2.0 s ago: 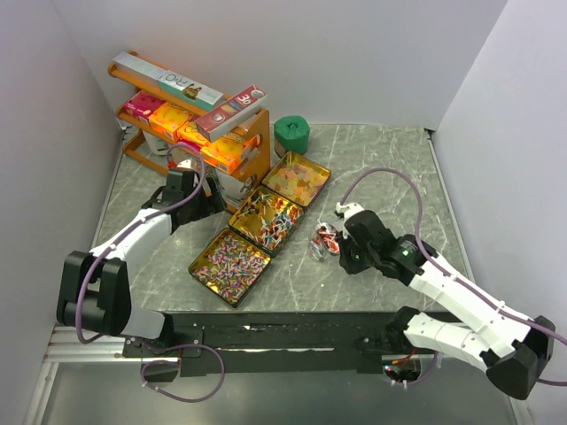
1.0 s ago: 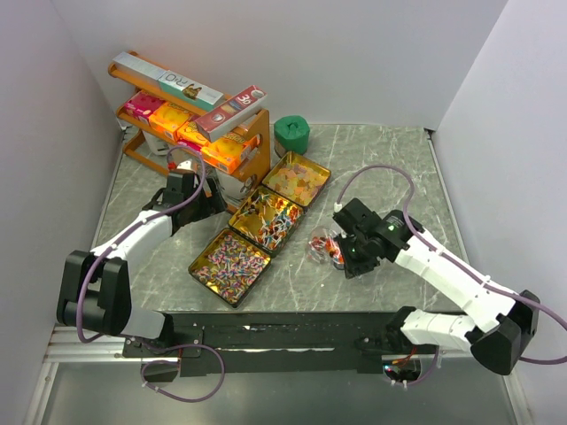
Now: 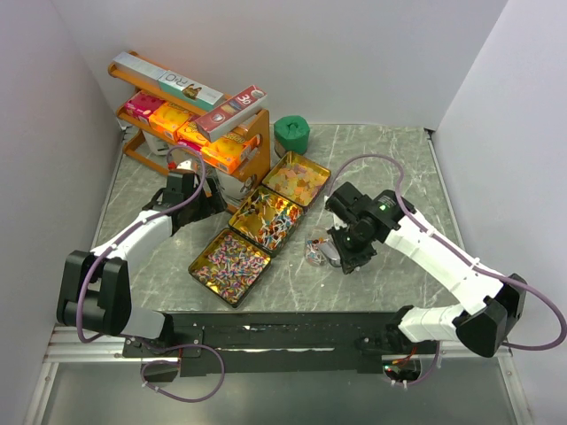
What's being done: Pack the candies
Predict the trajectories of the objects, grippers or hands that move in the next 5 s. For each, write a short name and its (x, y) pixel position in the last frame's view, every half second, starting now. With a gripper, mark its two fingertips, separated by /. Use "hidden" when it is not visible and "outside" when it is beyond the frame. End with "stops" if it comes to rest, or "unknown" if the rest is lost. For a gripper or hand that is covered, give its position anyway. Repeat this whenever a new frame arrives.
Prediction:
metal scoop: (334, 254) (310, 231) (284, 215) (265, 225) (256, 232) (259, 224) (264, 222) (267, 221) (267, 220) (263, 211) (270, 201)
robot's left gripper: (201, 214)/(226, 205) (207, 207)/(232, 197) (219, 204)/(242, 199) (208, 211)/(233, 203) (238, 214)/(253, 214) (244, 218)/(253, 218) (249, 219)/(251, 219) (250, 218)/(250, 218) (247, 216)/(247, 216) (228, 211)/(245, 210) (202, 212)/(224, 205)
robot's right gripper: (346, 271)/(347, 270) (330, 248)/(331, 248) (305, 228)/(306, 227) (288, 236)/(288, 235) (277, 237)/(277, 236) (277, 227)/(278, 226) (286, 228)/(286, 227) (287, 230)/(288, 229) (285, 233)/(286, 231) (285, 219)/(286, 218) (286, 196)/(286, 195)

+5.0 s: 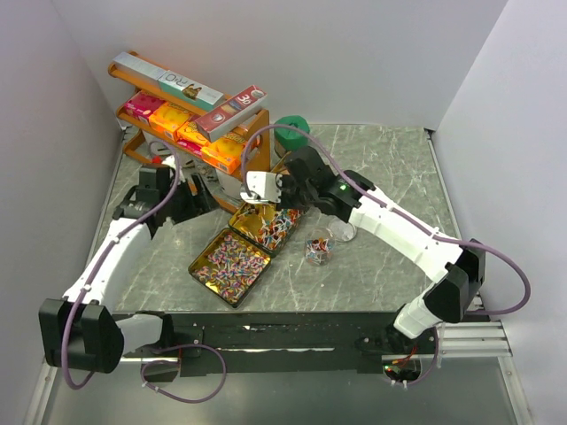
robot's left gripper: (197, 214)/(219, 205) (194, 242)/(215, 231) (201, 252)/(219, 242) (207, 248)/(220, 240) (213, 246)/(220, 242) (215, 245)/(220, 242) (217, 245)/(221, 242) stops
robot's right gripper: (287, 194)/(287, 193) (278, 223)/(278, 222) (286, 245)/(286, 244) (279, 249)/(278, 248) (268, 262)/(267, 261) (269, 257)/(268, 256) (277, 249)/(277, 248) (273, 261)/(273, 261) (260, 268)/(260, 267) (257, 275)/(257, 274) (257, 278)/(257, 277)

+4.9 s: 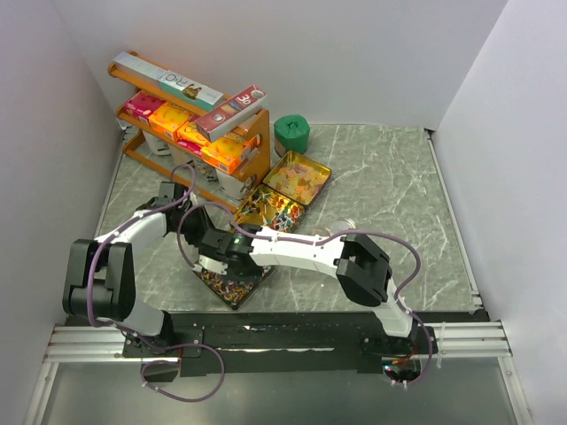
robot's right gripper: (258, 277)/(258, 276) (258, 276)/(259, 275) (256, 268)/(256, 267) (256, 275)/(256, 274) (251, 282)/(251, 281) (252, 278)/(252, 277) (251, 275)/(251, 274) (249, 272)/(249, 271) (250, 270)/(250, 270) (251, 266)/(251, 265) (251, 264)/(252, 263)

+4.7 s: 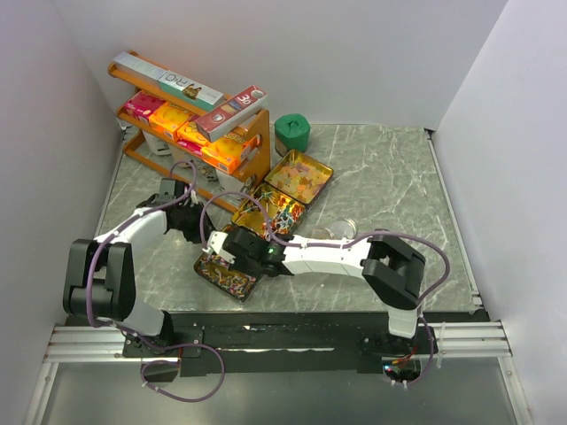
metal scoop: hidden (232, 255) (235, 250) (261, 243) (299, 242) (329, 256) (329, 250) stops
robot's left gripper: (216, 239)/(220, 237) (216, 239)/(220, 237) (215, 240)/(219, 237) (211, 233)/(223, 227) (202, 232)/(223, 221) (196, 228)/(220, 216) (197, 227)/(220, 214) stops
robot's right gripper: (251, 264)/(251, 263) (255, 266)/(256, 265) (258, 259)/(258, 259) (288, 252)/(288, 252) (324, 265)/(325, 264) (348, 275)/(349, 275) (343, 266)/(344, 266) (341, 269)/(342, 269) (343, 270)/(344, 270) (340, 267)/(341, 267) (339, 267)/(340, 267)

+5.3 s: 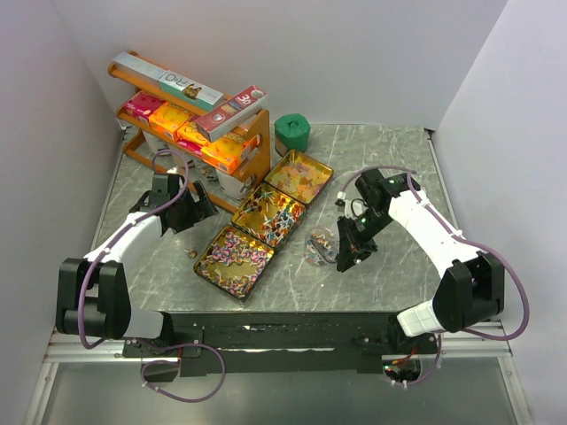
metal scoop: (329, 251) (331, 258) (329, 257) (325, 254) (319, 246) (302, 241) (285, 233) (266, 225) stops
robot's left gripper: (193, 224)/(217, 211) (193, 224)/(217, 211) (193, 224)/(217, 211) (192, 223)/(216, 210) (193, 221)/(217, 208) (199, 213)/(222, 200) (216, 213)/(236, 205) (240, 214)/(251, 212) (248, 218)/(253, 217) (249, 217)/(256, 216) (244, 219)/(255, 217)
robot's right gripper: (339, 269)/(340, 269) (341, 276)/(342, 276) (339, 270)/(339, 271) (337, 281)/(337, 281) (337, 257)/(338, 258) (313, 262)/(314, 262) (307, 251)/(307, 250) (291, 236)/(291, 236) (289, 228)/(289, 228) stops

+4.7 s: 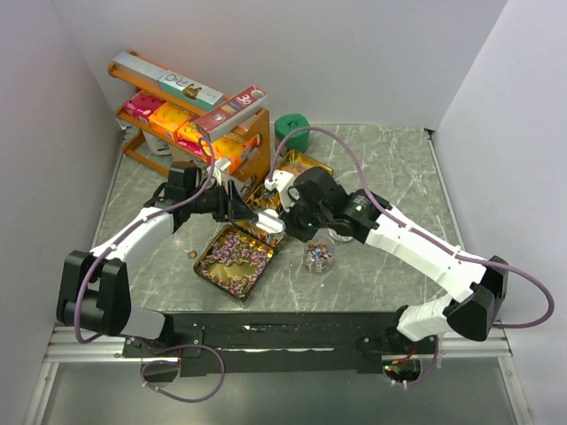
metal scoop: (274, 223) (267, 226) (254, 248) (257, 250) hidden hidden hidden hidden hidden hidden hidden
robot's left gripper: (251, 219)/(258, 218) (213, 215)/(233, 207) (199, 233)/(219, 222) (210, 239)/(223, 231) (213, 236)/(223, 231) stops
robot's right gripper: (287, 231)/(288, 230) (283, 233)/(284, 232) (271, 251)/(271, 250) (271, 254)/(271, 253) (264, 254)/(264, 253) (247, 256)/(247, 255) (276, 253)/(276, 252) (267, 254)/(267, 253) (260, 254)/(260, 253) (274, 251)/(274, 251) (272, 252)/(272, 251)

